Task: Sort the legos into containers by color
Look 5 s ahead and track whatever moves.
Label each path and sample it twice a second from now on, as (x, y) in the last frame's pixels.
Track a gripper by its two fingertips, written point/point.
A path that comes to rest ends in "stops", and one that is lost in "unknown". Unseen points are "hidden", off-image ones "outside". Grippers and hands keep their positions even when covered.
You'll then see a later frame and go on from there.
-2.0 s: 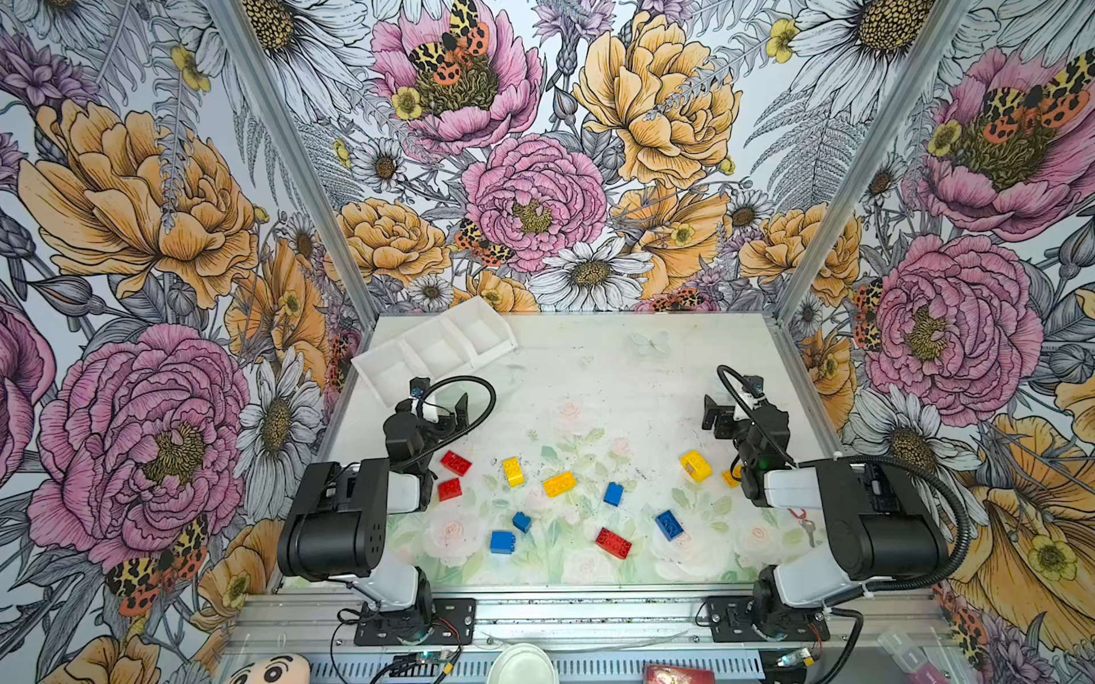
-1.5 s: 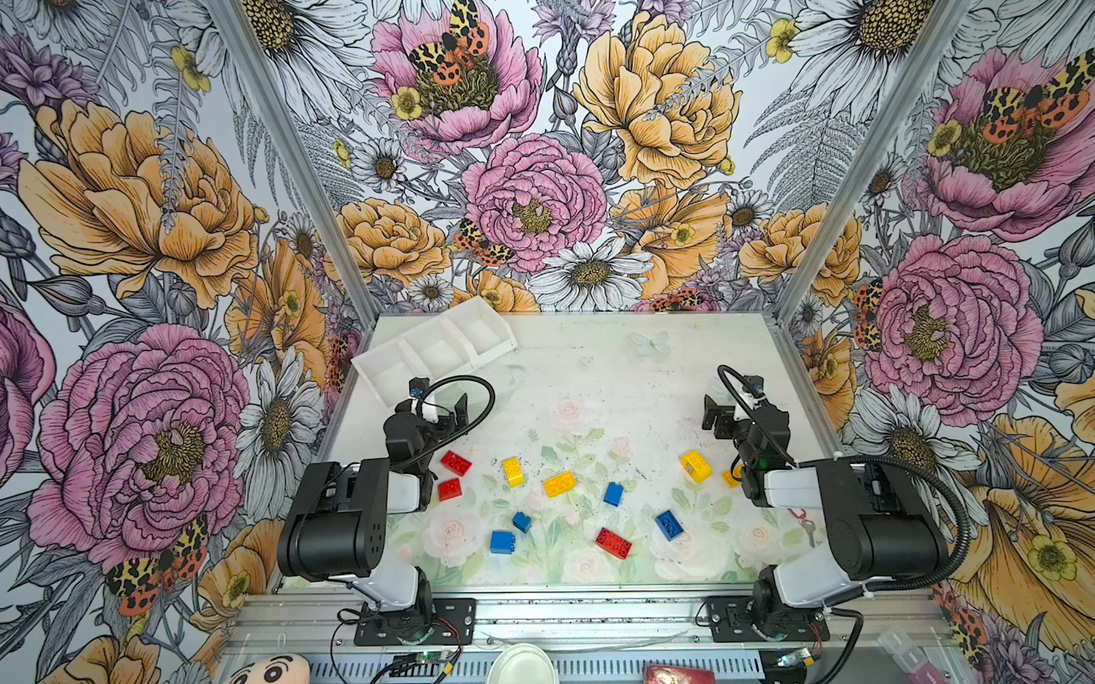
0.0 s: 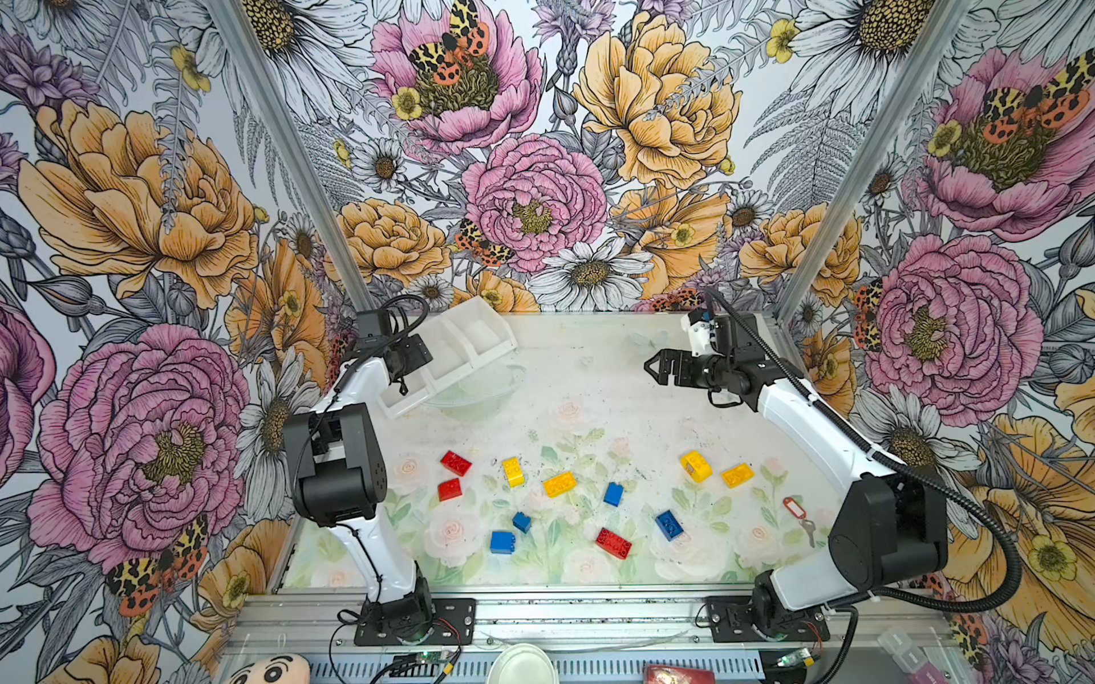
white three-compartment tray: (435, 352) (444, 355) (481, 361) (528, 372) (569, 383) (582, 389) stops
yellow lego brick: (695, 465) (695, 465) (695, 465) (695, 465) (695, 465) (695, 465) (695, 465) (695, 465) (697, 465) (683, 438) (650, 381)
left gripper: (419, 340)/(429, 359) (427, 343)/(436, 362) (463, 349)/(470, 369) (512, 363)/(518, 383) (555, 376)/(559, 397) (572, 385)/(576, 405) (574, 379)/(579, 402) (567, 381)/(572, 405) (560, 386)/(565, 409) (553, 389)/(558, 412) (545, 392)/(550, 416)
right gripper: (657, 381)/(647, 363) (652, 385)/(640, 369) (656, 388)/(644, 372) (669, 401)/(657, 386) (682, 417)/(670, 402) (686, 432)/(675, 419) (695, 450)/(690, 436) (692, 464)/(695, 444) (690, 466)/(698, 451) (679, 440)/(686, 428) (649, 387)/(652, 370)

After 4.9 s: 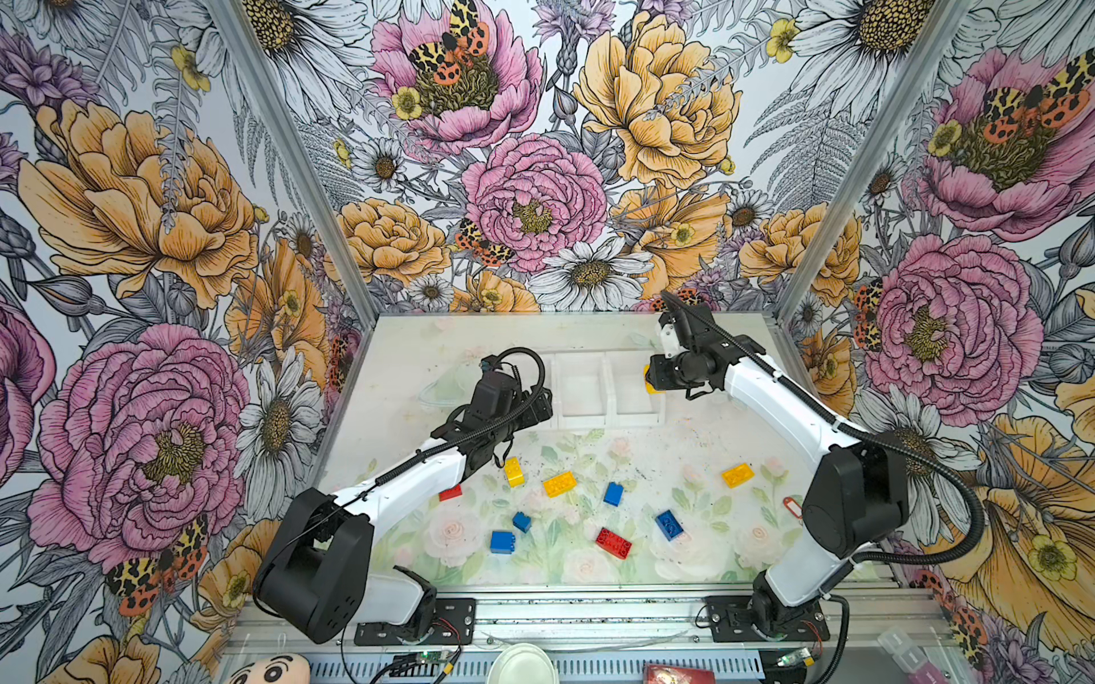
left gripper: (546, 392)/(551, 416) (542, 393)/(547, 417) (542, 395)/(546, 420) (539, 399)/(543, 425) (536, 404)/(542, 430) (536, 407)/(541, 434) (536, 407)/(541, 434) (535, 409)/(540, 436) (532, 413)/(538, 440) (523, 422)/(528, 448) (516, 428)/(521, 454)
right gripper: (652, 386)/(654, 369) (635, 389)/(642, 375) (632, 392)/(642, 377) (639, 404)/(643, 386) (649, 456)/(646, 433) (656, 513)/(655, 490) (662, 533)/(665, 513) (661, 531)/(666, 514) (640, 497)/(645, 480) (603, 425)/(607, 408) (584, 395)/(588, 379)

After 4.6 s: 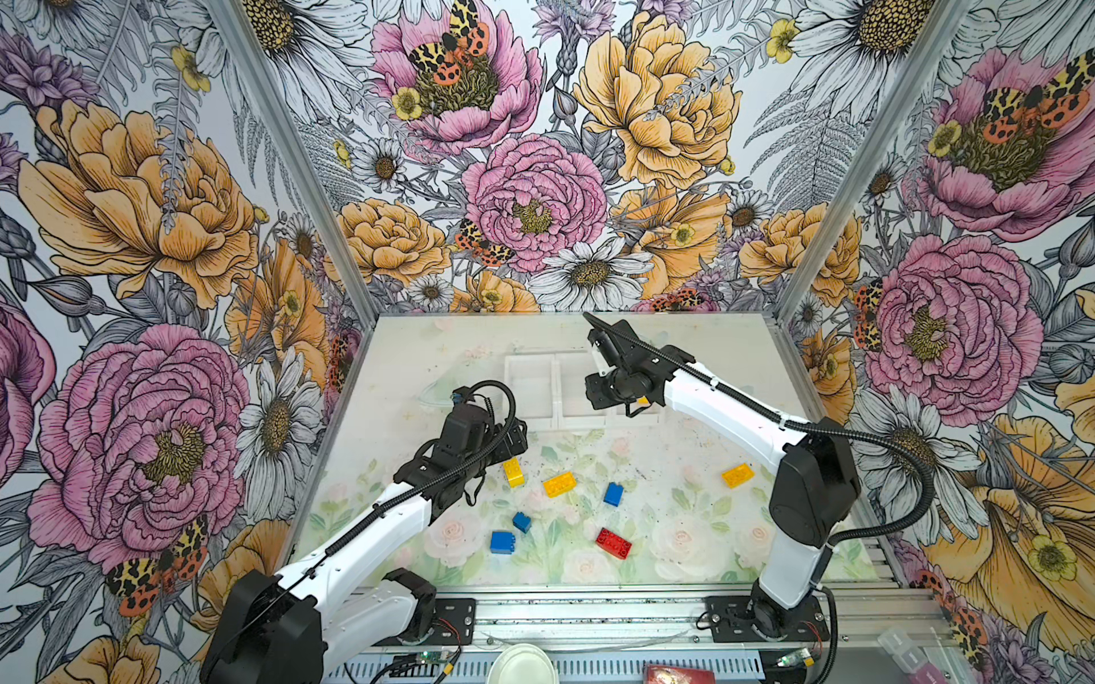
left gripper: (520, 424)/(525, 450) (514, 430)/(519, 455) (505, 432)/(512, 456) (487, 436)/(497, 457) (466, 435)/(479, 453) (462, 436)/(474, 451) (457, 451)/(476, 449) (456, 461)/(476, 452) (460, 465)/(475, 457) (479, 439)/(494, 434) (501, 409)/(514, 409)
right gripper: (594, 405)/(597, 388) (581, 394)/(587, 379) (578, 401)/(587, 389) (577, 402)/(587, 387) (591, 410)/(591, 390) (599, 417)/(594, 396) (600, 420)/(595, 398) (601, 421)/(597, 399) (602, 422)/(599, 400) (609, 430)/(605, 408) (617, 438)/(612, 416)

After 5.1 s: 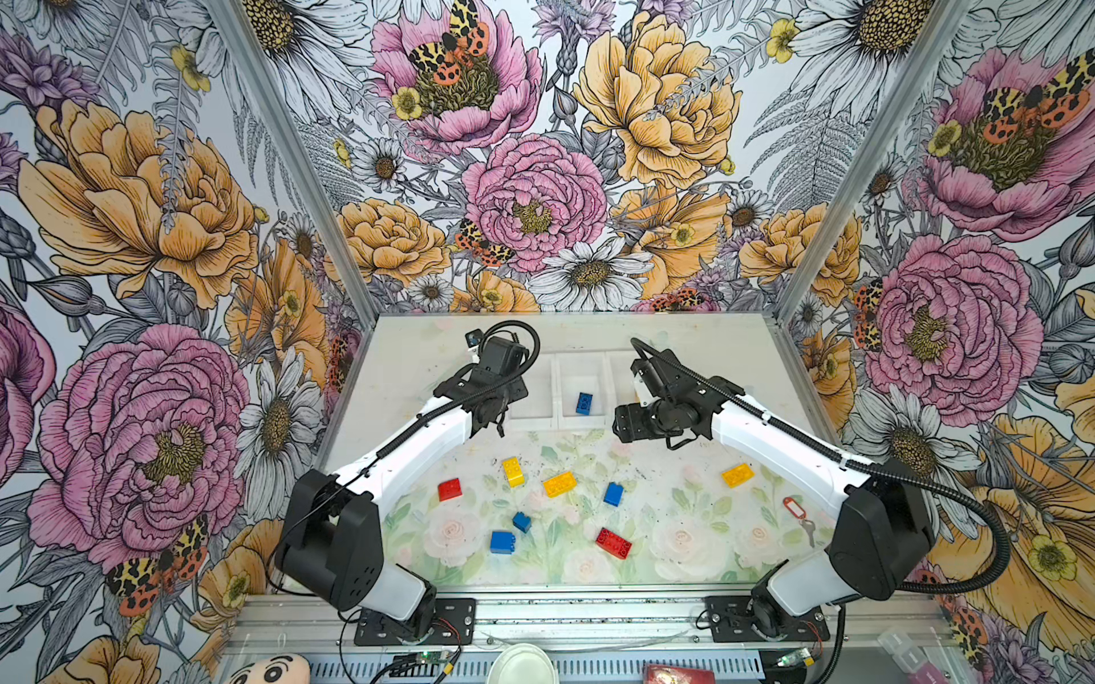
yellow lego brick: (737, 474) (737, 474) (737, 474) (737, 474) (737, 474) (737, 474) (734, 475) (734, 477) (730, 470) (689, 415) (659, 393)
left gripper: (512, 395)/(525, 395) (530, 392)/(546, 390) (527, 400)/(546, 398) (527, 396)/(549, 393) (534, 385)/(549, 397) (542, 381)/(551, 400) (546, 381)/(553, 402) (546, 381)/(553, 402) (542, 386)/(549, 407) (530, 397)/(539, 419) (523, 402)/(531, 425)
right gripper: (621, 439)/(616, 417) (635, 434)/(630, 414) (645, 434)/(640, 412) (665, 437)/(664, 416) (703, 441)/(712, 422) (722, 450)/(736, 433) (722, 457)/(737, 443) (727, 467)/(744, 474) (724, 460)/(741, 468) (681, 409)/(696, 414) (652, 393)/(662, 387)

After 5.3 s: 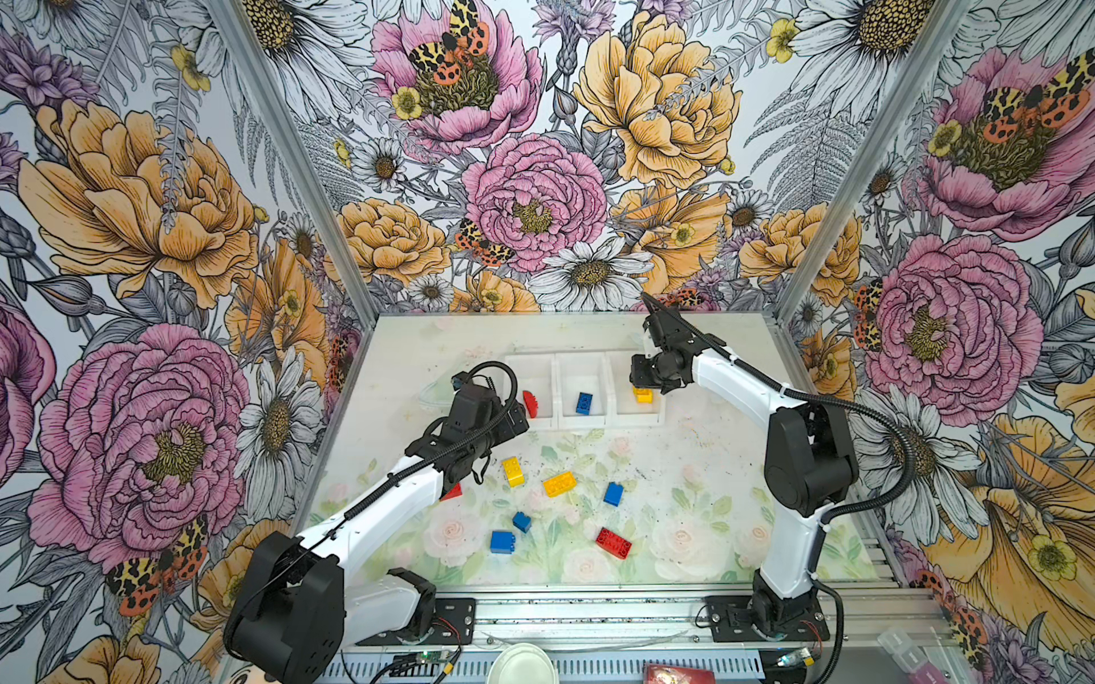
left gripper: (518, 405)/(527, 429) (517, 407)/(525, 429) (517, 407)/(524, 431) (515, 408)/(522, 432) (514, 410)/(520, 434) (513, 411)/(520, 435) (512, 412)/(520, 436) (511, 413)/(518, 437) (509, 414)/(516, 439) (507, 418)/(514, 442) (504, 423)/(512, 447)
right gripper: (635, 383)/(642, 371) (627, 388)/(637, 379) (625, 388)/(637, 376) (620, 423)/(627, 407) (615, 461)/(616, 440) (608, 486)/(610, 464) (606, 494)/(614, 478) (609, 494)/(621, 484) (608, 478)/(621, 471) (589, 413)/(600, 406) (578, 381)/(590, 375)

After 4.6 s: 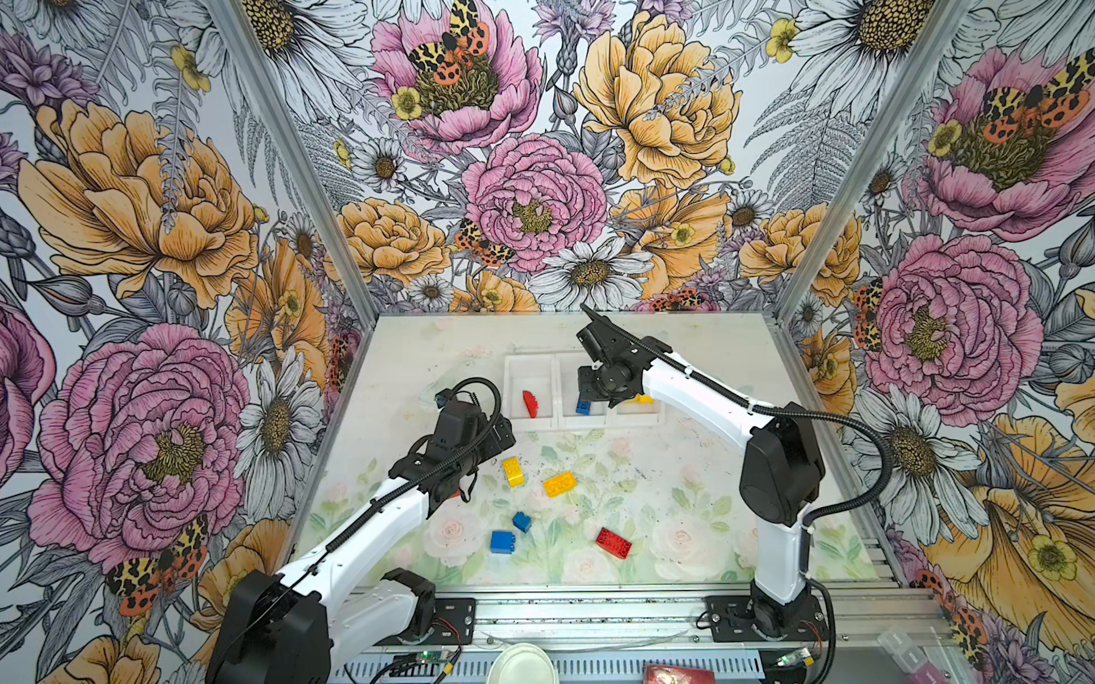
left gripper: (506, 419)/(513, 443) (503, 424)/(512, 448) (498, 429)/(506, 453) (486, 438)/(496, 458) (469, 446)/(477, 463) (459, 457)/(459, 482) (464, 461)/(456, 497) (462, 465)/(450, 501) (460, 471)/(449, 501) stops
right gripper: (583, 398)/(594, 392) (577, 376)/(589, 371) (575, 380)/(590, 376) (575, 381)/(590, 373) (578, 390)/(578, 368) (580, 392)/(580, 369) (581, 393)/(581, 369) (583, 393)/(583, 369) stops

